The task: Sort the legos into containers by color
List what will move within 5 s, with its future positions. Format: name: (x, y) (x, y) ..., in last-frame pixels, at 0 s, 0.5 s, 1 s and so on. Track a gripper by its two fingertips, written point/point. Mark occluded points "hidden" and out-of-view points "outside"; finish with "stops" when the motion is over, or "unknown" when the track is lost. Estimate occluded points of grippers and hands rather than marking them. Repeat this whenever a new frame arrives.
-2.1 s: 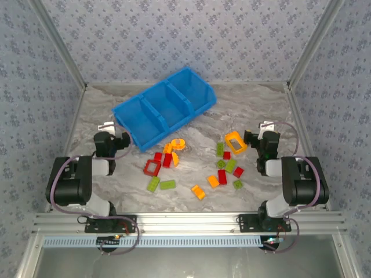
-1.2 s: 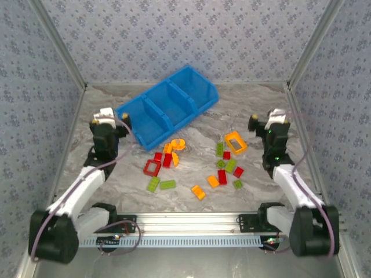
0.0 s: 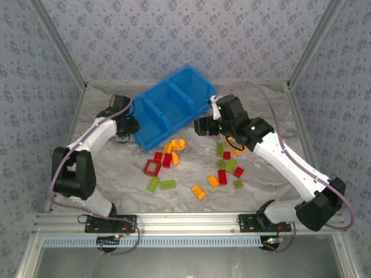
blue three-compartment bin: (170, 107) (178, 113) (186, 113) (190, 111) stops
orange lego window frame: (235, 142) (236, 144) (237, 147) (238, 149) (238, 149) (238, 149) (239, 148) (238, 142) (227, 119) (222, 105) (221, 108)
robot's left gripper: (131, 131)/(134, 129) (130, 125)/(131, 125) (140, 116)/(140, 116) (142, 111)/(143, 111) (137, 113)/(145, 112) (158, 121)/(170, 123) (172, 145)/(183, 150) (173, 146)/(184, 150) (171, 136)/(183, 140) (174, 134)/(186, 138) (174, 135)/(186, 139)
robot's right gripper: (197, 125)/(214, 121) (201, 126)/(218, 123) (205, 130)/(222, 126) (220, 133)/(237, 133) (245, 146)/(257, 151) (244, 154)/(251, 162) (241, 155)/(244, 160) (244, 154)/(245, 155) (231, 125)/(231, 126) (223, 117)/(223, 118) (221, 118)/(221, 120)

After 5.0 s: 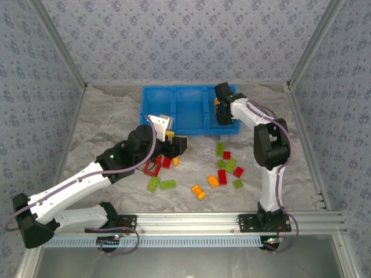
long green lego brick: (153, 184) (153, 184) (153, 184) (153, 184) hidden hidden (156, 147) hidden (158, 118) (157, 120) hidden
robot's left gripper: (174, 135)/(186, 139) (172, 135)/(185, 138) (167, 140)/(180, 142) (144, 179)/(157, 179) (141, 188)/(155, 190) (149, 187)/(156, 188) (152, 179)/(158, 180) (151, 122)/(157, 122) (154, 117)/(159, 117) (153, 120)/(161, 120) (150, 108)/(161, 107)
robot's right gripper: (221, 118)/(221, 120) (221, 117)/(221, 121) (227, 96)/(229, 106) (187, 132)/(202, 129) (174, 180)/(186, 168) (175, 176)/(188, 165) (181, 166)/(195, 156) (183, 143)/(199, 136) (186, 139)/(203, 134) (199, 140)/(217, 137) (237, 152)/(254, 162)

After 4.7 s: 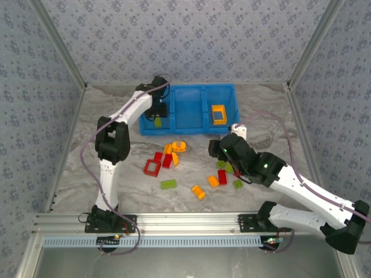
small red lego brick: (238, 172) (238, 172) (238, 172) hidden hidden (188, 122) stops
robot's left gripper: (153, 116)/(162, 116) (167, 119)/(180, 121) (179, 158)/(190, 163) (177, 157)/(188, 162) (167, 156)/(179, 160) (152, 150)/(165, 153) (152, 151)/(165, 153) (152, 151)/(165, 153) (154, 156)/(168, 157) (159, 170)/(173, 170) (159, 187)/(176, 186)
robot's right gripper: (214, 143)/(231, 145) (240, 161)/(255, 171) (235, 168)/(246, 176) (237, 169)/(242, 173) (207, 143)/(213, 144) (187, 120)/(192, 120) (186, 122)/(192, 122) (186, 120)/(195, 119) (195, 111)/(207, 110) (204, 161)/(216, 155) (197, 172)/(209, 165)

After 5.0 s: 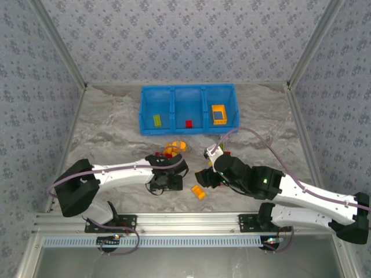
robot's left gripper: (159, 187)/(176, 186) (160, 186)/(176, 185) (162, 182)/(175, 181) (149, 125)/(161, 121) (150, 104)/(161, 101) (152, 112)/(163, 110) (152, 110)/(163, 108) (151, 109)/(163, 107) (152, 113)/(164, 111) (152, 111)/(164, 109) (142, 92)/(154, 90)
robot's right gripper: (197, 172)/(209, 164) (198, 174)/(210, 166) (199, 173)/(210, 166) (181, 151)/(194, 145) (176, 123)/(189, 121) (178, 121)/(191, 120) (178, 121)/(191, 120) (178, 121)/(191, 120) (175, 122)/(188, 120) (174, 122)/(187, 120) (185, 120)/(198, 119)

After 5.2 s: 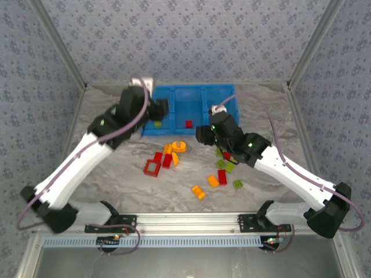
oval orange lego piece: (179, 147) (179, 147) (179, 147) (179, 147) (179, 147) hidden (205, 137) hidden (217, 122) (213, 123) (218, 124)
robot's left gripper: (150, 102)/(163, 102) (160, 171)/(171, 176) (154, 165)/(165, 168) (154, 165)/(165, 168) (154, 165)/(165, 168) (154, 165)/(165, 168) (171, 158)/(182, 162) (180, 151)/(191, 155) (180, 151)/(191, 155) (170, 155)/(181, 157) (141, 172)/(151, 172)
robot's right gripper: (199, 130)/(211, 129) (198, 168)/(211, 165) (181, 153)/(194, 146) (176, 151)/(188, 142) (175, 149)/(184, 142) (180, 151)/(187, 146) (212, 132)/(222, 130) (214, 118)/(223, 119) (210, 118)/(221, 121) (213, 110)/(224, 113) (194, 149)/(204, 145)

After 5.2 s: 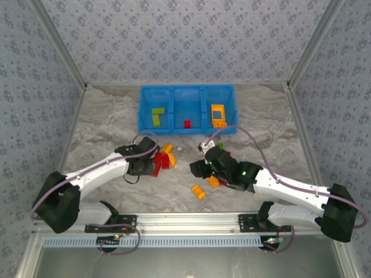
red lego window frame: (152, 168) (157, 163) (159, 163) (158, 162) (162, 144) (178, 110) (187, 98) (188, 103) (190, 108) stops
robot's left gripper: (138, 169)/(147, 169) (144, 163)/(152, 163) (147, 161)/(155, 162) (151, 162)/(154, 162) (148, 154)/(150, 155) (178, 105)/(179, 106) (179, 100)/(180, 100) (184, 104)/(185, 104) (184, 108)/(188, 108) (186, 107)/(190, 107) (174, 91)/(179, 91)
robot's right gripper: (192, 164)/(203, 159) (194, 160)/(204, 156) (193, 160)/(204, 156) (188, 162)/(198, 158) (191, 157)/(202, 153) (203, 121)/(215, 120) (208, 110)/(220, 111) (208, 108)/(220, 110) (209, 110)/(220, 111) (209, 110)/(220, 112) (216, 124)/(228, 125)

